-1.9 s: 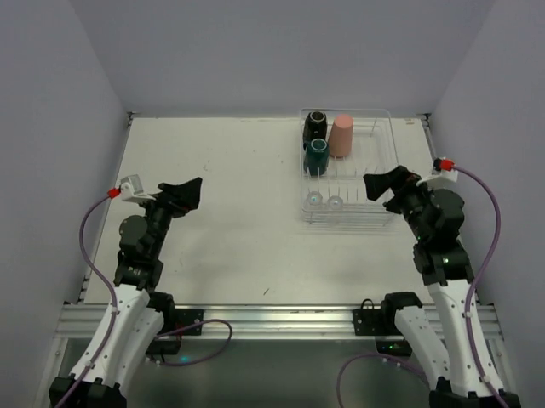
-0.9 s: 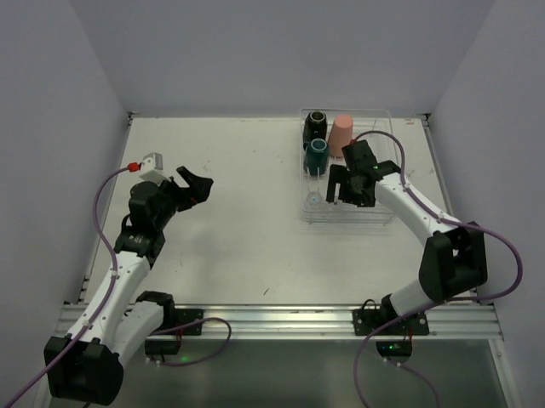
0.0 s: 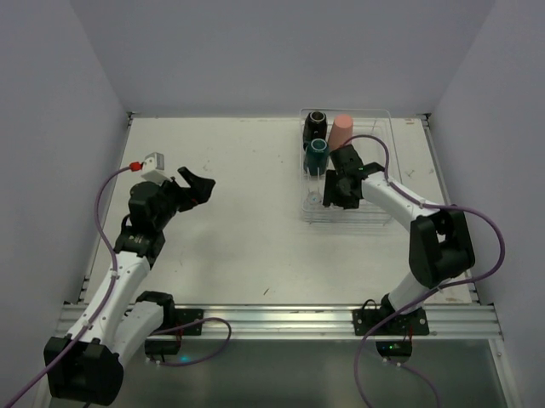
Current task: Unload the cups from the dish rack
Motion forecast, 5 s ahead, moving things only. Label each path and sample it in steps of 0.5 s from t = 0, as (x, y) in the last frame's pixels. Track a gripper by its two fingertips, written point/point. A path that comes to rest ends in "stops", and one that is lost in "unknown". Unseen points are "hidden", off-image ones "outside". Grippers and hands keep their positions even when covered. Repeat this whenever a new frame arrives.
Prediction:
small clear glass: (336, 203) (324, 186) (295, 184) (274, 184) (266, 189) (260, 192) (214, 177) (195, 202) (190, 216) stops
robot's left gripper: (190, 188)/(212, 181) (216, 184)/(232, 182) (247, 197)/(249, 202) (257, 201)/(257, 208) (257, 191)/(257, 200) (258, 194)/(258, 194) (215, 170)/(215, 170) (199, 204)/(199, 204) (196, 215)/(197, 215) (191, 215)/(199, 215) (193, 187)/(204, 187)
robot's right gripper: (327, 205)/(343, 207) (334, 183)/(351, 186) (292, 178)/(301, 180) (273, 182)/(277, 185) (267, 188)/(271, 191) (260, 194)/(263, 195) (277, 177)/(300, 180) (301, 194)/(327, 196) (305, 196)/(331, 198) (311, 196)/(335, 198) (305, 197)/(327, 199)

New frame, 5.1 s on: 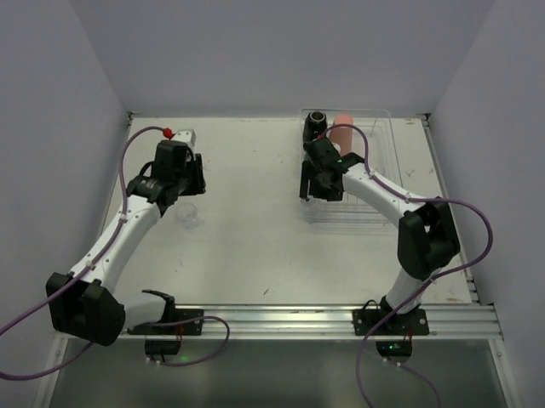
small clear glass: (314, 201) (314, 201) (314, 201) (314, 201) (314, 201) (309, 200) (300, 198) (290, 197) (283, 196) (275, 195) (267, 195)
robot's left gripper: (193, 185)/(204, 184) (195, 183)/(207, 183) (198, 186)/(209, 185) (200, 188)/(211, 187) (199, 187)/(211, 187) (203, 187)/(214, 187) (247, 183)/(254, 188) (255, 186)/(257, 189) (260, 191)/(262, 191) (262, 191)/(265, 191) (264, 191)/(264, 191)
robot's right gripper: (305, 197)/(327, 199) (306, 196)/(328, 198) (313, 197)/(336, 199) (309, 196)/(332, 198) (307, 204)/(327, 205) (313, 197)/(329, 197) (310, 183)/(324, 185) (291, 193)/(296, 195) (284, 196)/(286, 195) (269, 196)/(271, 196) (268, 199)/(272, 197)

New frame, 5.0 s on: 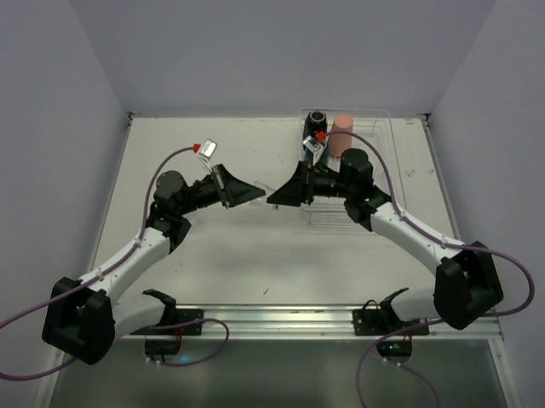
small clear glass: (267, 195) (210, 183) (187, 208) stops
dark green mug: (316, 157) (316, 157) (316, 157) (316, 157) (316, 157) (316, 157) (316, 157) (316, 157) (316, 157) (316, 157) (322, 148)
robot's left gripper: (264, 191)/(264, 191) (212, 176)/(213, 176) (185, 201)/(185, 201) (188, 204)/(189, 204) (193, 203)/(193, 203) (190, 205)/(196, 204) (186, 197)/(198, 197) (203, 181)/(219, 181) (210, 181)/(225, 182) stops
robot's right gripper: (268, 199)/(274, 197) (286, 181)/(311, 182) (291, 188)/(318, 189) (291, 189)/(318, 189) (291, 190)/(318, 189) (291, 191)/(318, 192) (296, 165)/(326, 166) (305, 155)/(334, 155) (306, 150)/(334, 150) (307, 152)/(329, 152) (313, 140)/(336, 140)

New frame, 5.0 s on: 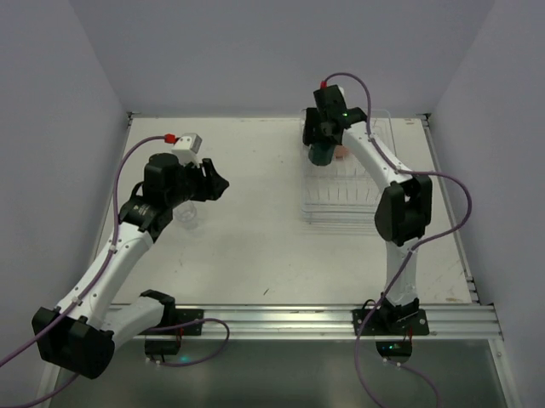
dark green mug: (321, 148) (339, 148) (312, 189) (303, 180) (277, 187) (273, 187) (279, 194) (268, 207) (261, 213) (256, 215) (255, 212)
robot's left gripper: (213, 182)/(228, 183) (226, 182)/(238, 184) (249, 190)/(254, 196) (252, 193)/(253, 199) (255, 191)/(257, 196) (252, 191)/(256, 197) (247, 184)/(254, 192) (248, 179)/(255, 190) (248, 183)/(252, 191) stops
robot's right gripper: (313, 140)/(336, 140) (335, 140)/(359, 141) (310, 181)/(323, 183) (305, 172)/(304, 179) (281, 177)/(278, 183) (273, 178)/(278, 184) (280, 186)/(286, 190) (271, 201)/(273, 205) (261, 204)/(260, 209) (257, 206)/(258, 210) (256, 204)/(259, 207)

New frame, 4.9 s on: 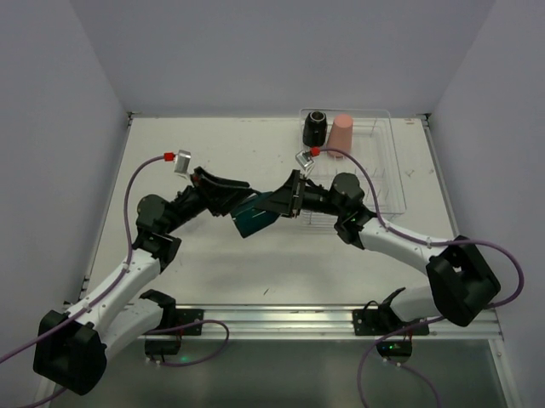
dark green mug: (255, 212) (255, 210) (253, 212) (253, 209) (258, 209) (246, 215) (233, 207) (223, 205) stops
robot's left gripper: (248, 183)/(252, 188) (249, 184)/(252, 189) (251, 185)/(254, 189) (252, 183)/(254, 185) (259, 183)/(261, 184) (250, 193)/(253, 194) (240, 186)/(244, 187) (232, 190)/(236, 191) (228, 195)/(232, 196) stops
robot's right gripper: (255, 204)/(258, 207) (255, 201)/(258, 204) (252, 202)/(255, 206) (252, 201)/(255, 205) (255, 201)/(269, 203) (281, 198)/(299, 198) (286, 203)/(306, 203) (288, 205)/(310, 204) stops

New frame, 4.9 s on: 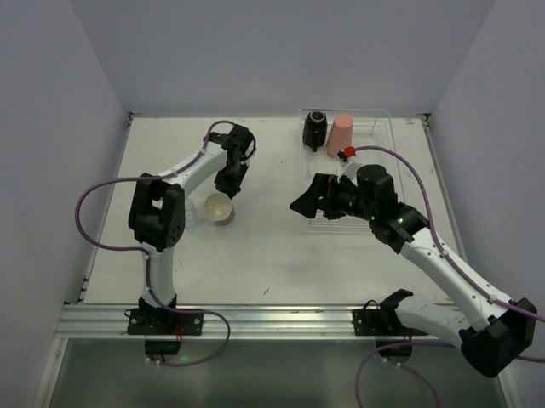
pink cup: (341, 136) (341, 136) (341, 136) (341, 136) (341, 136) (341, 136) (347, 133) (341, 142) (309, 172) (295, 175) (284, 179)
robot's left gripper: (227, 196)/(231, 198) (219, 186)/(230, 190) (206, 162)/(221, 166) (223, 153)/(239, 154) (235, 149)/(250, 151) (235, 149)/(251, 151) (237, 151)/(252, 153) (255, 160)/(266, 162) (267, 172)/(268, 174) (268, 178)/(269, 179) (274, 178)/(275, 178)
robot's right gripper: (292, 205)/(314, 204) (291, 205)/(313, 205) (308, 167)/(335, 173) (325, 124)/(354, 130) (337, 120)/(365, 123) (330, 126)/(356, 128) (340, 123)/(360, 125) (345, 131)/(365, 137) (314, 167)/(324, 173) (309, 166)/(313, 171) (294, 172)/(294, 177)

